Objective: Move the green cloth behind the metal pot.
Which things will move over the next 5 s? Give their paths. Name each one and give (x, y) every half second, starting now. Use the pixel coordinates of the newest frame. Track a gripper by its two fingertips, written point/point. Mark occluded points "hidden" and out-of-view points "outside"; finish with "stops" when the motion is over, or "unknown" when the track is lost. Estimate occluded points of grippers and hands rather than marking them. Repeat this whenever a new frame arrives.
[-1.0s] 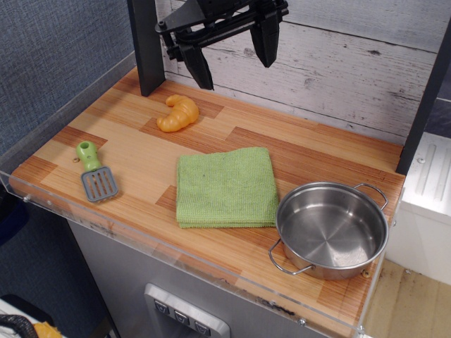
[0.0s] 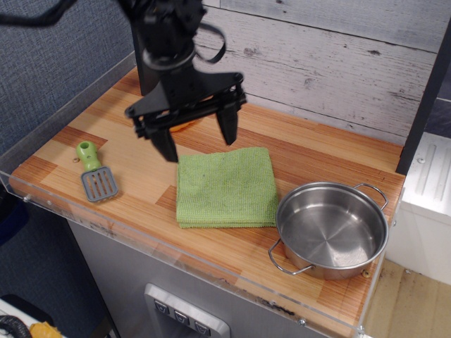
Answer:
green cloth: (226, 188) (226, 188) (226, 188) (229, 187) (235, 179) (249, 166) (272, 152) (285, 152) (304, 156) (320, 155) (326, 154)
black robot gripper: (173, 162)/(230, 144) (176, 179)/(231, 165) (187, 194)/(240, 182) (192, 196)/(243, 185) (198, 187)/(247, 176) (212, 173)/(260, 163) (237, 158)/(283, 149) (250, 156)/(297, 150) (268, 161)/(317, 156) (284, 157)/(333, 153) (290, 156)/(338, 154)

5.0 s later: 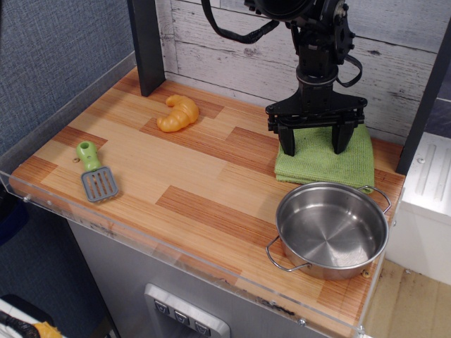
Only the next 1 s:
green cloth: (326, 154) (334, 160) (336, 159)
black robot gripper: (290, 156)/(338, 154) (297, 153)/(350, 145) (297, 122)/(351, 111)

